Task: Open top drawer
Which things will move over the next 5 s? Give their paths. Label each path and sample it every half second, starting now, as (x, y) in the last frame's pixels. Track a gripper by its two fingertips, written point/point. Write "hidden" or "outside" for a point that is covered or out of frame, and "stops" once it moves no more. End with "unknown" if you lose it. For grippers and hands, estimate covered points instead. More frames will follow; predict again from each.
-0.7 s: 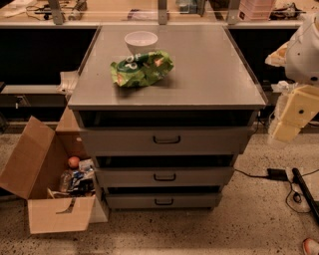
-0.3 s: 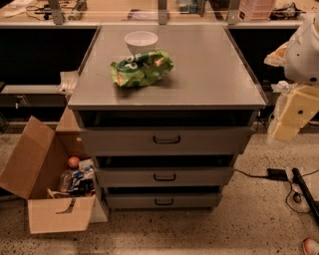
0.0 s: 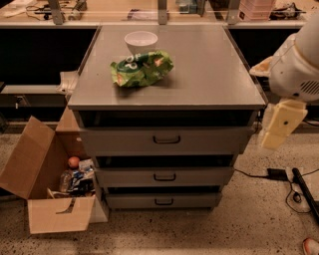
gray drawer with black handle: (166, 135) (166, 135) (166, 135) (166, 135) (166, 135) (166, 135) (166, 135) (167, 140) (167, 144) stops
robot gripper: (250, 72)/(264, 152) (233, 95)/(250, 168) (221, 107)/(240, 175) (213, 113)/(232, 178) (205, 120)/(224, 180) (200, 120)/(216, 173) (197, 123)/(210, 172) (200, 133)/(207, 163) (202, 143)/(205, 154) (204, 140)/(212, 167) (203, 122)/(218, 176)

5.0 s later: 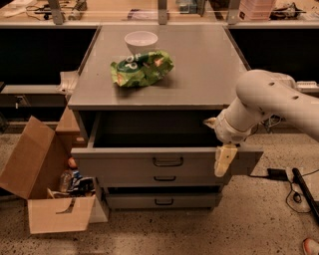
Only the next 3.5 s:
gray drawer with black handle: (167, 145) (167, 145) (167, 146) (168, 149) (169, 158) stops
robot gripper: (203, 122)/(218, 176) (203, 131)/(222, 184) (204, 141)/(221, 186) (207, 154)/(219, 185) (215, 170)/(222, 187) (213, 165)/(220, 182) (213, 166)/(220, 183) (213, 167)/(221, 184)

